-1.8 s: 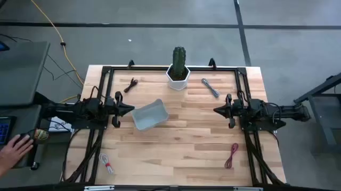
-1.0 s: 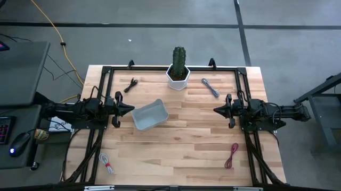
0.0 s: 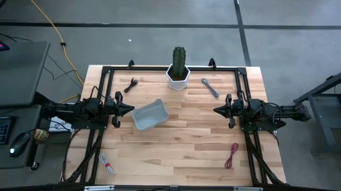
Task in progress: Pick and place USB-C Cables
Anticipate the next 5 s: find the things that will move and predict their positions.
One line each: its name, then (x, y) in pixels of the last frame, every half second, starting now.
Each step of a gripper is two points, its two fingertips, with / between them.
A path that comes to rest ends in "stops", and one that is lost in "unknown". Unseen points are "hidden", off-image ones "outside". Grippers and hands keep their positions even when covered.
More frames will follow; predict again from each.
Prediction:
robot's left gripper: (134, 108)/(134, 108) (134, 108)/(134, 108) (134, 108)/(134, 108) (134, 108)/(134, 108) (132, 105)/(132, 105) (131, 103)/(131, 103) (127, 85)/(127, 85) (134, 72)/(134, 72) (138, 70)/(138, 70) (128, 76)/(128, 76) (127, 81)/(127, 81)

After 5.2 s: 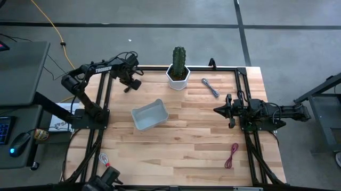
black coiled cable: (131, 85) (131, 85) (131, 85) (131, 85) (131, 85) (132, 87) (133, 88) (133, 87) (133, 68) (134, 54) (137, 56)
robot's left gripper: (129, 85)/(129, 85) (129, 85)/(129, 86) (128, 84)/(132, 86) (127, 84)/(133, 87) (129, 86)/(134, 89) (131, 87)/(134, 89) (132, 88)/(132, 88) (132, 88)/(132, 88) (137, 73)/(137, 73) (132, 51)/(132, 51) (138, 55)/(138, 55)

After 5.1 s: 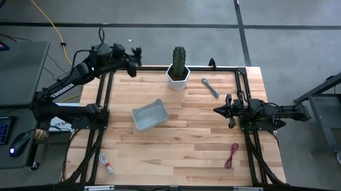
black coiled cable: (137, 56) (150, 84) (148, 88) (152, 95) (152, 106) (151, 114) hidden hidden hidden hidden hidden
robot's left gripper: (141, 57)/(141, 57) (153, 85)/(153, 85) (151, 87)/(151, 87) (150, 98)/(150, 98) (150, 109)/(150, 109) (150, 115)/(150, 116) (152, 118)/(152, 118) (152, 118)/(152, 119) (152, 117)/(152, 120) stops

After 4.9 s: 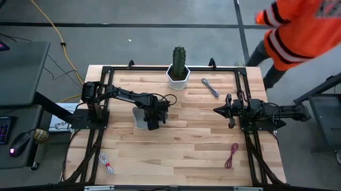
robot's left gripper: (151, 115)/(153, 122) (152, 114)/(153, 122) (152, 107)/(153, 115) (158, 95)/(160, 103) (163, 74)/(166, 82) (164, 74)/(166, 82) (166, 78)/(166, 78) (167, 84)/(167, 84) (157, 130)/(157, 130) (110, 181)/(110, 181) (102, 187)/(102, 187)

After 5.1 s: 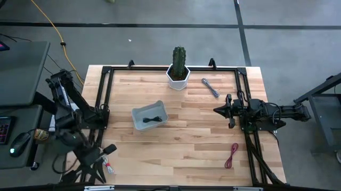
white coiled cable with red tie: (106, 163) (106, 163) hidden (106, 163) (106, 163) (106, 163) (106, 163) (106, 163) (107, 163) (107, 163) (125, 164)
robot's left gripper: (104, 184)/(104, 184) (105, 169)/(105, 169) (109, 170)/(109, 170) (106, 168)/(106, 168) (106, 168)/(105, 169) (108, 165)/(103, 170) (110, 163)/(104, 169) (110, 162)/(105, 168) (110, 163)/(108, 165) (109, 164)/(109, 164) (116, 166)/(116, 166)

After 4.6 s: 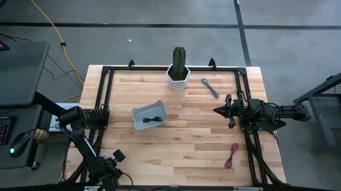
white coiled cable with red tie: (107, 163) (130, 164) (153, 166) (170, 141) (163, 103) (148, 94) (150, 96) (151, 97) (150, 106) (148, 113) (147, 117)
robot's left gripper: (109, 165)/(109, 165) (120, 166)/(119, 166) (154, 170)/(154, 170) (176, 144)/(176, 144) (165, 97)/(165, 97) (151, 94)/(151, 94) (153, 95)/(153, 96) (155, 94)/(155, 94) (152, 107)/(152, 107) (150, 114)/(150, 114) (150, 117)/(150, 117)

